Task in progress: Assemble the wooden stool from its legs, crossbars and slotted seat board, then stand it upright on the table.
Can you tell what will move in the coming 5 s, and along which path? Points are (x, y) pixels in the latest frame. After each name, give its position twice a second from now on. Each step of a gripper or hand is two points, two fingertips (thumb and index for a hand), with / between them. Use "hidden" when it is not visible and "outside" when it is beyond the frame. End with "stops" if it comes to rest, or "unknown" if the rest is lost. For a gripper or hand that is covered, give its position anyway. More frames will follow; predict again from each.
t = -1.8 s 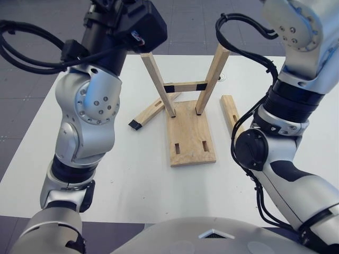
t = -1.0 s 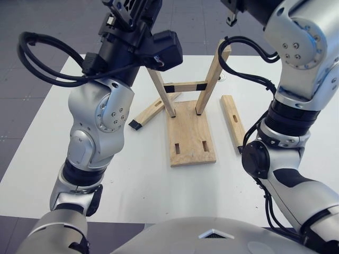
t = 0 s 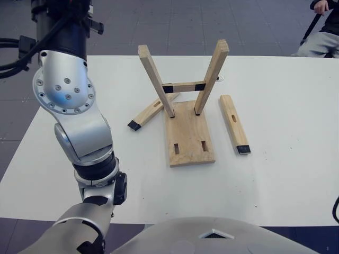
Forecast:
short wooden crossbar: hidden (248, 88) (250, 93) (251, 97) (249, 102) (244, 104) (244, 102) (247, 96) (250, 93) (252, 96) (253, 99)
slotted wooden leg: (235, 124) (235, 124) (235, 124) (235, 124) (235, 124) (235, 124) (236, 122) (239, 116) (242, 111) (243, 115) (245, 118)
left gripper: outside (56, 26)/(68, 24) (62, 32)/(74, 30) (68, 37)/(80, 36) (72, 40)/(84, 39) (73, 39)/(86, 38) (75, 40)/(88, 39) (77, 39)/(90, 38) (79, 39)/(92, 38) stops
right gripper: outside (245, 83)/(254, 80) (247, 88)/(256, 86) (249, 93)/(258, 91) (247, 97)/(256, 96) (243, 99)/(251, 98) (242, 97)/(251, 96) (246, 92)/(254, 91) (250, 84)/(260, 83) (257, 67)/(276, 65) (265, 50)/(291, 48)

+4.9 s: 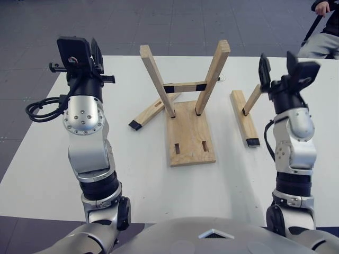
short wooden crossbar: (253, 99) (254, 100) (255, 101) (256, 102) (255, 102) (256, 103) (270, 95) hidden hidden hidden hidden
slotted wooden leg: (245, 118) (245, 118) (246, 119) (246, 119) (245, 120) (245, 120) (257, 110) (241, 63) (219, 8) (178, 21) (177, 34)
left gripper: (81, 39)/(94, 37) (80, 38)/(94, 37) (80, 38)/(94, 36) (80, 38)/(94, 36) (71, 49)/(85, 47) (76, 43)/(90, 42) (77, 53)/(98, 52) outside outside outside (204, 11)/(229, 15)
right gripper: (263, 53)/(289, 51) (272, 39)/(301, 38) (282, 26)/(313, 26) (292, 12)/(326, 13) (245, 132)/(274, 124) (241, 130)/(262, 125) (254, 123)/(270, 121) (242, 69)/(255, 66) (222, 3)/(233, 0) (167, 0)/(180, 0) (165, 38)/(177, 28)

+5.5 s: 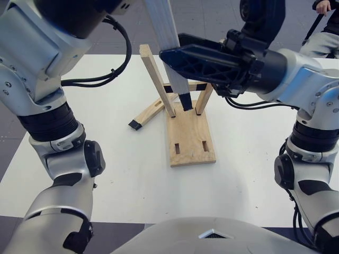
partly assembled wooden stool: (188, 113) (188, 113) (188, 113) (188, 113) (188, 113) (188, 113) (188, 113) (188, 113) (184, 116) (180, 118) (177, 116)
short wooden crossbar: hidden hidden hidden hidden hidden (201, 79) (195, 115) (192, 127) (189, 133) (186, 140) (186, 141)
slotted wooden leg: (168, 42) (168, 42) (171, 42) (174, 40) (170, 49) (154, 73) (156, 116) (156, 130) (153, 135) (150, 140) (149, 141)
left gripper: outside (185, 0)/(204, 0) (185, 1)/(205, 2) (185, 4)/(205, 5) (184, 28)/(202, 33) (180, 84)/(193, 97) (175, 119)/(185, 135) (175, 128)/(182, 144) (174, 133)/(179, 149) (173, 139)/(176, 154) (174, 139)/(175, 154)
right gripper: (159, 55)/(174, 36) (160, 56)/(174, 38) (166, 59)/(178, 40) (174, 63)/(183, 41) (194, 66)/(201, 43) (231, 66)/(238, 46) (235, 62)/(244, 43) (232, 58)/(241, 37) (228, 59)/(237, 37) (224, 61)/(231, 38) (220, 61)/(228, 38)
human hand: (330, 9)/(325, 15) (330, 9)/(325, 15) (328, 8)/(323, 14) (326, 6)/(321, 11) (324, 7)/(319, 10) (325, 10)/(320, 14) (326, 10)/(321, 14) (330, 15)/(326, 19) outside outside outside

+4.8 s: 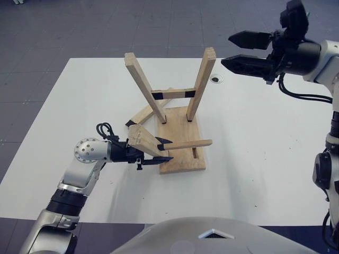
partly assembled wooden stool: (177, 120) (177, 109) (182, 101) (187, 94) (193, 113) (191, 115) stops
short wooden crossbar: (185, 144) (187, 136) (189, 136) (191, 136) (201, 144) (196, 134) (195, 131) (195, 132) (194, 133) (193, 133) (189, 142)
slotted wooden leg: (148, 143) (150, 139) (153, 135) (155, 132) (162, 141) (160, 126) (159, 122) (159, 121) (159, 122) (157, 123) (151, 138)
left gripper: (173, 142)/(174, 158) (175, 134)/(177, 149) (176, 130)/(176, 146) (178, 126)/(175, 142) (186, 139)/(186, 155) (180, 122)/(181, 146) (178, 104)/(181, 137) (178, 88)/(183, 130) (175, 87)/(179, 131) (168, 107)/(168, 146) (161, 129)/(153, 169)
right gripper: (221, 62)/(228, 39) (219, 60)/(227, 38) (217, 53)/(228, 30) (216, 47)/(228, 22) (215, 43)/(226, 19) (215, 44)/(225, 20) (217, 44)/(228, 20) (220, 42)/(233, 19) (222, 42)/(236, 19) (223, 44)/(237, 20) (224, 44)/(238, 21)

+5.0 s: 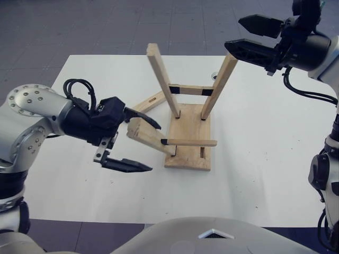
partly assembled wooden stool: (190, 116) (185, 119) (185, 119) (185, 119) (185, 119) (183, 117) stops
short wooden crossbar: (189, 142) (187, 145) (187, 147) (187, 147) (187, 149) (182, 145) stops
slotted wooden leg: (151, 138) (149, 139) (148, 142) (148, 142) (148, 144) (142, 139) stops
left gripper: (161, 129)/(153, 169) (167, 95)/(164, 141) (164, 0)/(191, 0) (193, 12)/(222, 40) (191, 93)/(203, 110) outside (96, 95)/(120, 104) (106, 115)/(127, 128) (114, 110)/(135, 127) (126, 108)/(144, 121) (131, 114)/(139, 122)
right gripper: (224, 44)/(238, 21) (224, 44)/(238, 21) (224, 44)/(240, 22) (226, 48)/(242, 26) (226, 50)/(242, 29) (225, 50)/(241, 28) (254, 0)/(273, 0) (239, 0)/(257, 0) (228, 0)/(246, 0) (225, 0)/(244, 0) (221, 0)/(240, 0)

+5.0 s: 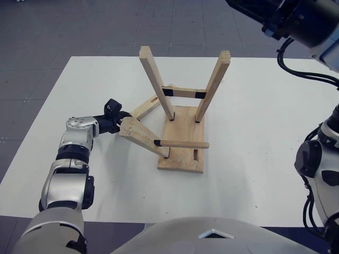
slotted wooden leg: (150, 104) (122, 43) hidden hidden hidden hidden hidden (272, 101) (255, 139) (249, 147) (237, 147)
left gripper: (131, 114)/(139, 122) (105, 65)/(116, 72) outside outside outside outside outside (91, 0)/(111, 2) (99, 0)/(121, 4) (103, 0)/(125, 3) (108, 0)/(129, 4)
right gripper: (221, 0)/(240, 0) outside outside outside outside outside outside (231, 129)/(233, 114) (219, 153)/(220, 137) (210, 160)/(210, 143) (203, 158)/(205, 143)

